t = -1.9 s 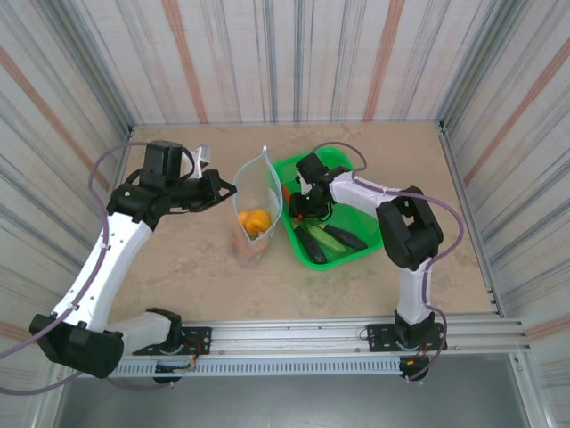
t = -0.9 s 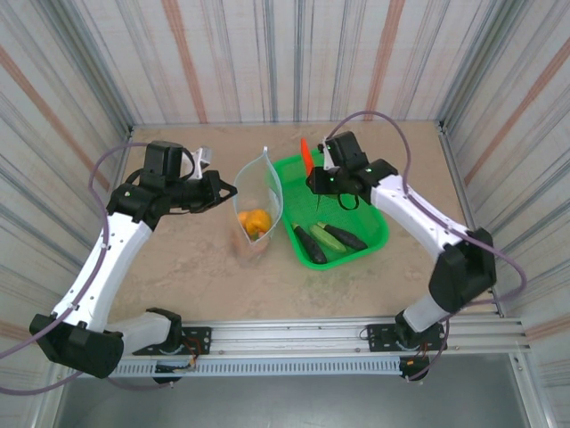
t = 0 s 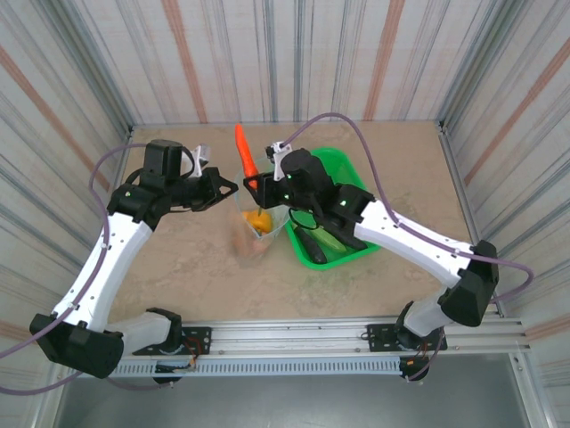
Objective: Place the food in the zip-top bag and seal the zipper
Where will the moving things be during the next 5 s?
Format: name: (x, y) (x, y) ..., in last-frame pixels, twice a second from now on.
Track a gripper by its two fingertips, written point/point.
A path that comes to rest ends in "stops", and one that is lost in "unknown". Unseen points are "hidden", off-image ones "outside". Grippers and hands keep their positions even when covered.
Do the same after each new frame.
clear zip-top bag: (258, 209) (256, 212) (257, 214) (255, 216) (258, 216) (259, 217) (258, 217) (257, 217) (255, 218) stops
orange carrot: (247, 157) (250, 207) (244, 211) (239, 210) (246, 212) (247, 213) (245, 213) (244, 213) (242, 215) stops
green cucumber: (326, 237) (326, 237) (326, 237) (326, 237) (327, 239) (324, 221) (320, 199) (309, 184) (271, 199) (254, 211) (251, 216)
robot's right gripper: (246, 183)/(258, 180) (242, 209)/(260, 205) (250, 186)/(267, 181) (319, 189)/(335, 190) (313, 237)/(328, 233) (315, 238)/(328, 233) (316, 210)/(325, 207) (299, 179)/(309, 176) (256, 199)/(265, 194) (241, 220)/(258, 211) (240, 213)/(256, 203)

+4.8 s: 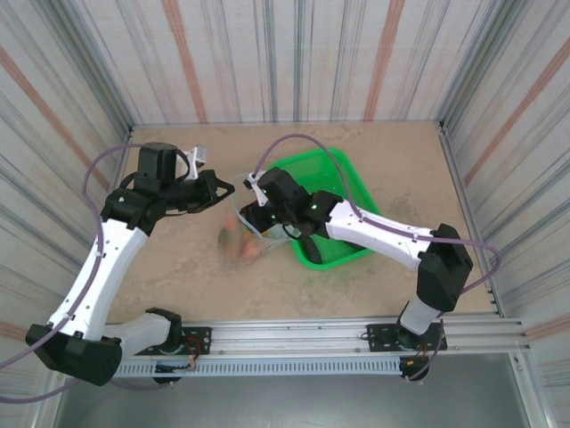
dark purple eggplant: (344, 236) (344, 236) (344, 236) (344, 236) (345, 231) (342, 205) (301, 193) (265, 207) (250, 226) (237, 241) (234, 243)
robot's right gripper: (239, 217)/(256, 208) (259, 194)/(275, 184) (319, 201)/(336, 196) (322, 229)/(337, 221) (330, 222)/(334, 220) (333, 185)/(338, 184) (296, 164)/(301, 161) (249, 196)/(253, 193) (243, 210)/(248, 207) (244, 204)/(254, 197) (287, 179)/(299, 174)

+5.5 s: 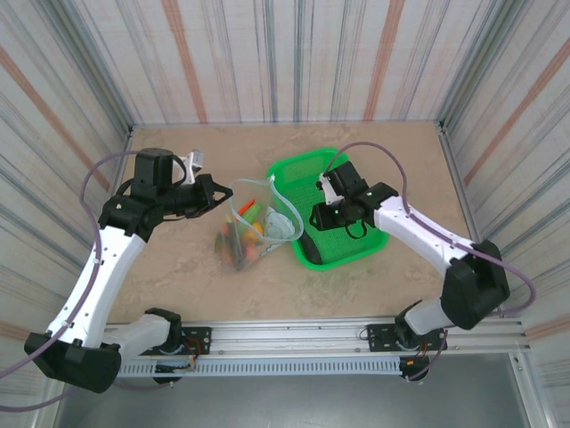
orange carrot: (238, 216) (238, 216) (238, 216) (238, 216) (238, 216) (237, 217) (235, 220) (236, 217) (233, 218) (229, 219) (226, 219)
dark purple eggplant: (234, 243) (234, 243) (234, 243) (234, 243) (233, 244) (233, 244) (232, 243) (234, 242) (230, 238) (226, 234) (223, 232)
dark purple eggplant: (308, 243) (309, 243) (305, 223) (301, 202) (292, 189) (262, 208) (259, 224) (260, 218) (258, 218) (255, 220) (254, 222)
reddish round fruit: (251, 253) (250, 253) (250, 253) (250, 253) (250, 254) (250, 255) (248, 256) (250, 252) (246, 247) (240, 243) (237, 240)
robot's left gripper: (231, 194)/(231, 193) (231, 199)/(231, 199) (231, 204)/(231, 204) (232, 205)/(232, 205) (232, 200)/(232, 200) (232, 197)/(232, 197) (232, 194)/(233, 194) (228, 190)/(228, 190) (215, 172)/(215, 172) (238, 209)/(238, 209) (246, 211)/(246, 211)
robot's right gripper: (311, 222)/(324, 219) (299, 237)/(314, 235) (300, 237)/(308, 236) (314, 197)/(322, 196) (283, 186)/(290, 180) (251, 210)/(257, 203) (247, 226)/(259, 215) (260, 187)/(276, 176) (322, 173)/(342, 170) (344, 188)/(363, 190) (285, 212)/(302, 210)

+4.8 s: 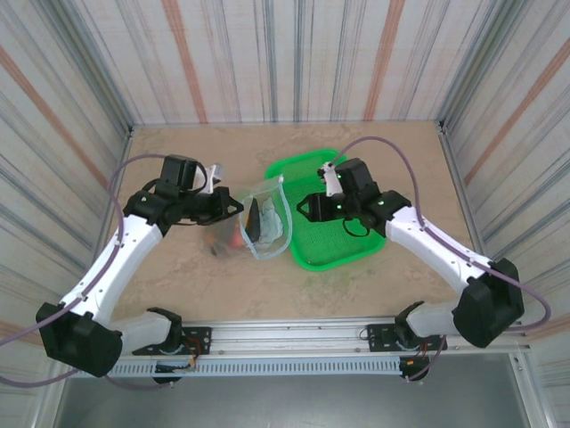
clear zip-top bag: (248, 220) (250, 221) (250, 223) (250, 220) (251, 207) (253, 201) (253, 185) (255, 181) (255, 182) (255, 185) (254, 187)
orange carrot: (226, 219) hidden hidden hidden hidden hidden (235, 206) (234, 202) (233, 202) (227, 200) (224, 201)
dark purple eggplant: (223, 232) (223, 232) (223, 233) (223, 233) hidden hidden (249, 204) (249, 201) (249, 201) stops
dark purple eggplant: (253, 221) (255, 222) (255, 224) (251, 224) (245, 227) (253, 210) (249, 180) (248, 178) (245, 180) (242, 181) (241, 184)
yellow bell pepper: hidden hidden hidden hidden (249, 206) (251, 199) (251, 189) (250, 188) (251, 189) (251, 190) (251, 193)
reddish round fruit: (237, 240) (238, 240) (238, 241) (242, 240) (256, 233) hidden (265, 205) (265, 206) stops
robot's left gripper: (242, 209)/(242, 209) (248, 210)/(248, 210) (269, 224)/(278, 219) (268, 227)/(277, 222) (200, 189)/(213, 186) (193, 188)/(211, 188) (183, 190)/(204, 191) (187, 189)/(207, 188) (184, 186)/(204, 184) (181, 184)/(202, 182) (187, 183)/(206, 183)
robot's right gripper: (299, 208)/(317, 205) (278, 198)/(295, 199) (275, 191)/(289, 198) (277, 195)/(283, 197) (250, 164)/(251, 164) (235, 187)/(236, 185) (237, 182)/(250, 166) (254, 157)/(267, 150) (248, 147)/(250, 146) (238, 152)/(238, 152) (249, 139)/(251, 137)

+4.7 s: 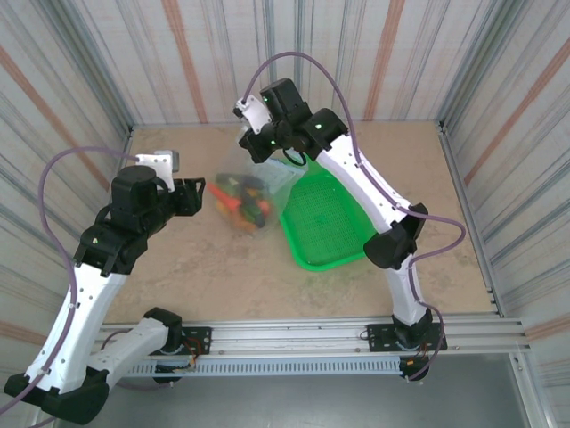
clear zip-top bag: (255, 186) (253, 188) (252, 190) (252, 198) (252, 218) (263, 236) (267, 233) (270, 236) (274, 239) (275, 238) (275, 232)
orange carrot: (224, 198) (225, 203) (226, 208) (227, 216) (230, 238) (249, 267) (245, 259) (246, 261) (247, 262) (249, 264) (246, 256)
green cucumber: (232, 189) (232, 194) (232, 199) (231, 207) (229, 227) (245, 257) (245, 248) (247, 250) (249, 251) (249, 253) (244, 246)
dark purple eggplant: (245, 197) (244, 201) (244, 204) (245, 210) (247, 225) (257, 248) (259, 244) (262, 246) (265, 247) (265, 247) (263, 242)
dark purple eggplant: (240, 181) (241, 185) (241, 189) (242, 197) (242, 217) (249, 239) (255, 230) (254, 233) (253, 235) (254, 236) (252, 230)
reddish round fruit: (263, 208) (263, 212) (263, 215) (265, 218) (270, 226) (275, 242) hidden hidden hidden hidden (278, 239)
robot's left gripper: (183, 182)/(203, 182) (187, 184)/(207, 184) (186, 184)/(206, 184) (183, 182)/(203, 183) (191, 186)/(211, 190) (221, 207)/(234, 214) (223, 206)/(237, 213) (238, 192)/(249, 202) (255, 193)/(259, 199) (258, 198)/(259, 201) (256, 196)/(256, 196)
robot's right gripper: (242, 145)/(242, 145) (250, 138)/(263, 132) (241, 157)/(252, 153) (238, 152)/(238, 152) (241, 205)/(242, 205) (271, 217)/(271, 217) (273, 217)/(273, 217) (277, 228)/(277, 228) (280, 226)/(280, 226) (284, 220)/(284, 219) (283, 219)/(286, 213)

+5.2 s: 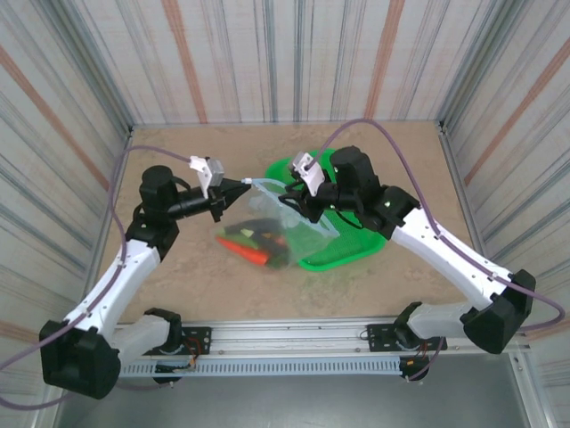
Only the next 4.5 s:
clear zip-top bag: (274, 227) (270, 231) (265, 235) (265, 236) (265, 236) (266, 235) (264, 233) (258, 230) (246, 226) (241, 228)
orange carrot: (244, 251) (247, 258) (250, 265) (251, 266) (250, 266) (250, 265) (245, 262) (237, 260) (231, 255) (227, 259)
green cucumber: (241, 241) (236, 250) (232, 259) (231, 260) (231, 260) (231, 258) (227, 255) (219, 251) (211, 248) (208, 251)
dark purple eggplant: (261, 239) (255, 243) (249, 248) (248, 249) (248, 248) (248, 248) (248, 247) (246, 245) (240, 241) (237, 244)
dark purple eggplant: (250, 226) (247, 233) (244, 239) (243, 241) (242, 241) (242, 241) (241, 240) (237, 238) (231, 233) (229, 235)
yellow bell pepper: hidden hidden hidden hidden hidden (242, 229) (240, 229) (235, 228) (227, 223) (224, 226)
reddish round fruit: (278, 239) (273, 238) (267, 237) (266, 236) (266, 237) hidden (266, 243) (266, 243) (259, 239) (256, 243)
robot's left gripper: (249, 186)/(250, 186) (256, 209)/(257, 209) (253, 221)/(253, 221) (251, 221)/(251, 221) (250, 220)/(250, 220) (248, 218)/(249, 221) (244, 208)/(244, 208) (233, 199)/(233, 199) (225, 195)/(225, 195) (221, 194)/(222, 195)
robot's right gripper: (281, 199)/(287, 191) (267, 198)/(270, 188) (261, 212)/(261, 203) (255, 219)/(255, 209) (253, 219)/(253, 217) (253, 218)/(253, 216) (250, 207)/(250, 206) (252, 199)/(252, 197) (270, 201)/(271, 200) (295, 209)/(296, 207)

